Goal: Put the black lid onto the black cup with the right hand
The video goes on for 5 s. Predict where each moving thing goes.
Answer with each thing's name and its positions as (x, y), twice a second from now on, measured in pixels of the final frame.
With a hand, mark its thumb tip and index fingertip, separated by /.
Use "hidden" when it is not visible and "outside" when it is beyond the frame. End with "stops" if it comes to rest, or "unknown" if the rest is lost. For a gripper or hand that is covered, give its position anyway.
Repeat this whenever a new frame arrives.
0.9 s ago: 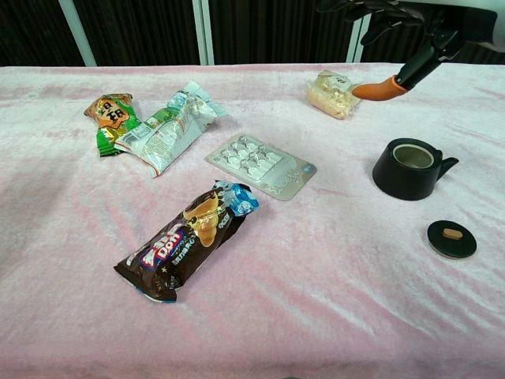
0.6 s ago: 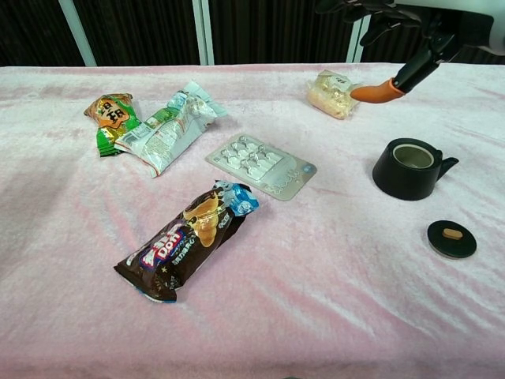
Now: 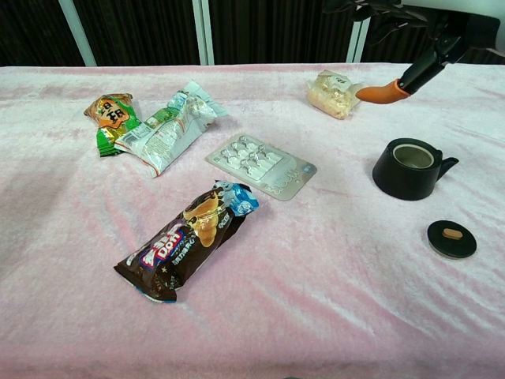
black lid with wooden knob: (451, 239) (451, 239) (451, 239) (451, 239) (451, 239) (451, 239) (451, 239) (449, 239) (440, 231) (447, 196) (439, 130)
right robot hand: (357, 95)/(368, 44) (372, 102)/(383, 52) (454, 161)/(469, 103) (468, 223)/(458, 178) (464, 234)/(455, 208) (458, 239)/(455, 221) (454, 241)/(454, 228) (451, 238)/(451, 229) (443, 229)/(442, 220) (453, 193)/(451, 184) (444, 125)/(443, 117)

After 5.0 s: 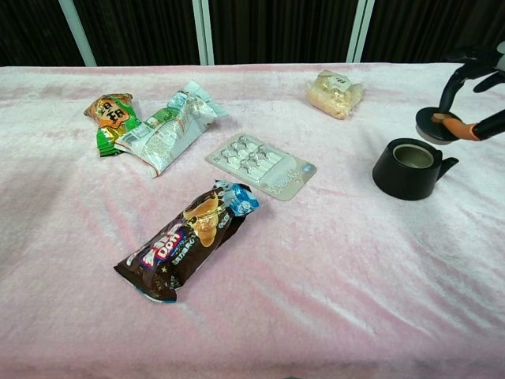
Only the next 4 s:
black lid with wooden knob: (439, 126) (423, 132) (426, 140) (421, 148) (414, 151) (415, 151) (417, 152) stops
right robot hand: (443, 121)/(443, 112) (425, 127)/(425, 120) (428, 135)/(428, 128) (424, 143)/(423, 137) (415, 147)/(415, 140) (417, 147)/(416, 140) (420, 149)/(419, 143) (419, 154)/(419, 147) (427, 133)/(453, 102)

